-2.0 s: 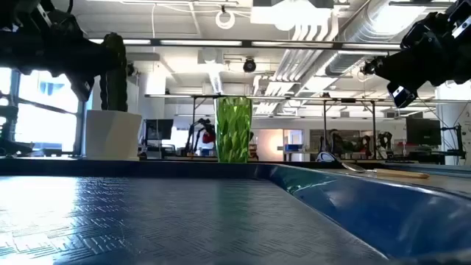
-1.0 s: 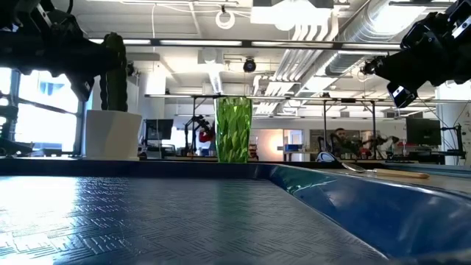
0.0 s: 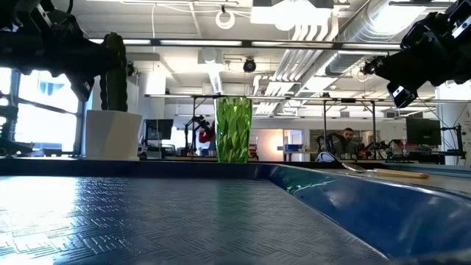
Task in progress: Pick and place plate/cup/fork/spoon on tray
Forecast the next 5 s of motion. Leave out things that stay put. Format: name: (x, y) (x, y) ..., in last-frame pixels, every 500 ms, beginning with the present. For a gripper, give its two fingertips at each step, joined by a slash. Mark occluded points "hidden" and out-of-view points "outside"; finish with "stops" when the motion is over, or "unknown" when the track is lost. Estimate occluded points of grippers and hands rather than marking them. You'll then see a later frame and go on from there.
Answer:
robot's left gripper: (122, 64)/(119, 58) (122, 64)/(119, 58) (123, 65)/(121, 59) (123, 65)/(121, 59) (123, 65)/(121, 58) (123, 65)/(122, 59) (123, 65)/(122, 59) (127, 62)/(124, 48) (125, 11)/outside outside outside
robot's right gripper: (382, 64)/(376, 71) (382, 64)/(376, 71) (382, 64)/(376, 71) (382, 64)/(376, 71) (382, 64)/(376, 71) (377, 67)/(372, 74) (371, 71)/(368, 77) (371, 71)/(368, 77) (371, 71)/(367, 77) (371, 71)/(368, 77) (367, 75)/(365, 81)

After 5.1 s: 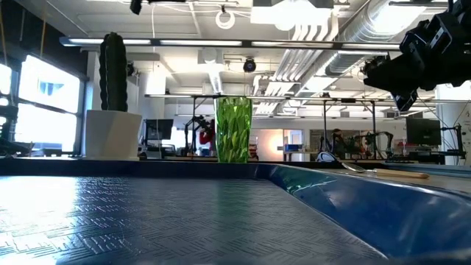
green faceted plastic cup: (233, 130) (233, 130) (233, 130) (233, 130) (233, 130) (230, 130) (231, 128) (231, 110) (197, 73) (128, 57) (51, 59)
robot's left gripper: outside (204, 30)/(212, 22) (216, 68)/(224, 62) (220, 94)/(229, 88) (215, 110)/(225, 106) (212, 113)/(217, 111) (215, 112)/(215, 112) (219, 96)/(219, 96) (194, 59)/(194, 58) (116, 46)/(116, 46) (68, 38)/(69, 38)

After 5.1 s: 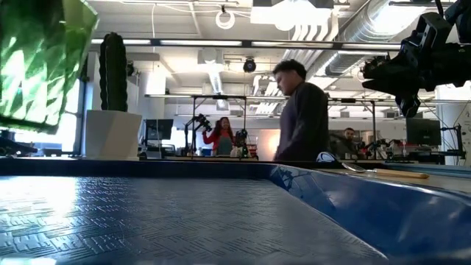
green faceted plastic cup: (35, 59) (9, 84) (5, 95) (3, 101) stops
robot's left gripper: (52, 42)/(52, 42) outside outside outside outside outside (0, 28)/(9, 23) (72, 11)/(76, 4) (90, 2)/outside outside outside
robot's right gripper: (364, 78)/(363, 85) (364, 78)/(363, 85) (363, 78)/(362, 85) (363, 78)/(362, 85) (363, 78)/(362, 85) (363, 78)/(362, 85) (363, 72)/(362, 80) (373, 14)/(369, 24) outside outside/(376, 2) (443, 7)/(456, 17)

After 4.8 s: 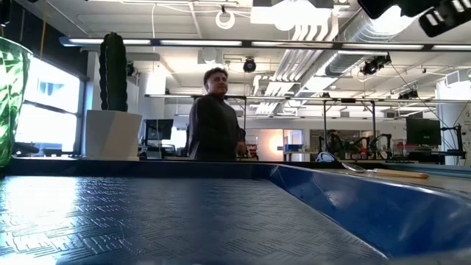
teal deep plate: hidden hidden hidden hidden hidden hidden hidden hidden (470, 163) (468, 155) (458, 136)
robot's left gripper: outside outside (85, 1)/outside (82, 2)/outside stops
robot's right gripper: (400, 2)/(409, 13) outside outside outside outside outside outside outside outside outside outside

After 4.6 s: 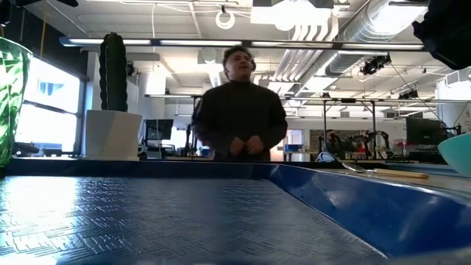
teal deep plate: (467, 153) (456, 132) (445, 110) (426, 95) (395, 89) (362, 84) (328, 80) (283, 72) (241, 37) (210, 23) (168, 17)
robot's left gripper: (79, 5)/outside (79, 4)/outside (78, 5)/outside (75, 6)/outside (75, 4)/outside (75, 4)/outside (68, 5)/outside stops
robot's right gripper: outside outside outside (405, 22)/(405, 22) (342, 2)/(342, 2) outside outside outside outside outside outside

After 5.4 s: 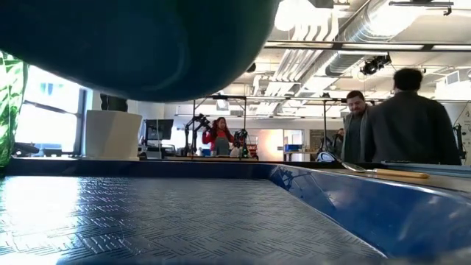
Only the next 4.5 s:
teal deep plate: (129, 21) (107, 51) (86, 80) (65, 110) (65, 111) (66, 112) (66, 140) (66, 162) stops
robot's right gripper: outside (200, 75)/(200, 75) (187, 139)/(187, 139) (170, 141)/(170, 141) (169, 138)/(168, 138) (176, 143)/(176, 143) (181, 144)/(172, 139) (177, 119)/(169, 114) (175, 59)/(173, 59) (214, 77)/(221, 81)

